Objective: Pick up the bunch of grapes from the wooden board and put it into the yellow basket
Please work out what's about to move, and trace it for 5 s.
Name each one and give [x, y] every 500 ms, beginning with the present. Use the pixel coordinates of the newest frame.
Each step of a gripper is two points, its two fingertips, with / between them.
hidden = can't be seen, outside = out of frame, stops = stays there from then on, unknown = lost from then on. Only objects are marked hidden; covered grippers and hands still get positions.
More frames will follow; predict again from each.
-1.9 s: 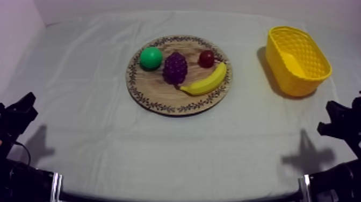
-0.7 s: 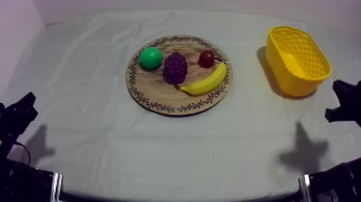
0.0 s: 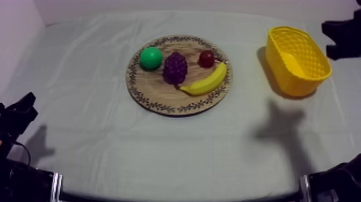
robot's right gripper: [326, 30]/[326, 30] [296, 13]/[296, 13] outside outside outside outside outside [182, 4]/[183, 4] [173, 13]/[187, 11] [157, 25]/[202, 17] [157, 44]/[199, 34]

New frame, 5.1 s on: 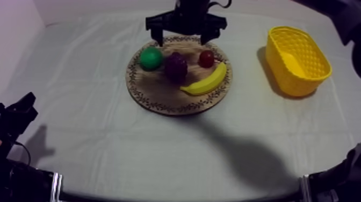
purple bunch of grapes: [175, 69] [175, 69] [175, 69] [175, 69] [178, 68] [181, 65] [200, 55] [252, 48] [303, 40] [318, 26] [318, 25]
robot's right gripper: [157, 50]/[198, 40] [157, 68]/[192, 58] [158, 75]/[190, 65] [158, 74]/[190, 64] [164, 73]/[187, 66] [165, 72]/[187, 65] [176, 60]/[200, 49] [228, 52]/[252, 39] [283, 37]/[308, 31] [299, 17]/[323, 18] [303, 17]/[326, 20]

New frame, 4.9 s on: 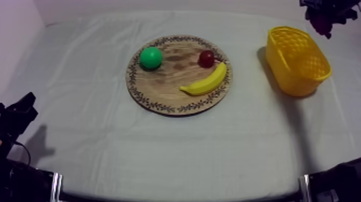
purple bunch of grapes: [320, 21] [311, 39] [303, 49] [296, 54] [289, 60] [289, 61] [291, 62] stops
robot's right gripper: [304, 15]/[327, 17] [295, 36]/[317, 37] [286, 54]/[307, 53] [282, 64]/[303, 63] [279, 56]/[309, 57] [286, 48]/[309, 48] [303, 33]/[306, 34] [326, 21]/[328, 21] [349, 42]/[351, 42] [341, 93]/[342, 93] [329, 110]/[330, 109]

